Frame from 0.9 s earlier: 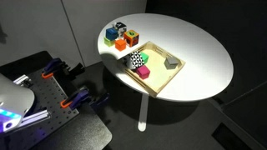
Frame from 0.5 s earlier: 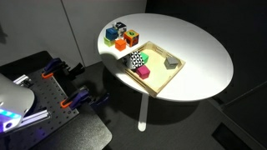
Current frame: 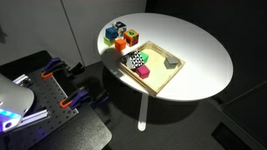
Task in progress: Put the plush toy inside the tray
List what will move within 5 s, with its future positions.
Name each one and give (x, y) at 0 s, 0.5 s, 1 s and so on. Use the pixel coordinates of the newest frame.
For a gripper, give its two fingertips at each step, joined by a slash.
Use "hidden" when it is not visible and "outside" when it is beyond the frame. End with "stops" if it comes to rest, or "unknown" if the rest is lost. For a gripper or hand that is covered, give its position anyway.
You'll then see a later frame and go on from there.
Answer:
gripper: outside outside outside (128, 4)/outside (132, 9)/(118, 3) (137, 14)/(124, 9) (138, 15)/(125, 9) (137, 21)/(124, 15) (136, 26)/(124, 22) (137, 28)/(126, 25) (137, 32)/(126, 28)

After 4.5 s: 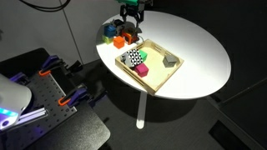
orange multicolored plush cube: (131, 37) (131, 37) (131, 37) (133, 36) (139, 34) (144, 36) (146, 41) (148, 45) stops
gripper: (137, 28)/(125, 25) (137, 31)/(126, 28) (135, 36)/(125, 33) (137, 34)/(131, 32) (143, 30)/(138, 28) (147, 33)/(143, 31) (150, 40)/(146, 38) (151, 41)/(143, 38) (149, 31)/(137, 25) (140, 23)/(127, 16) (134, 17)/(120, 9)

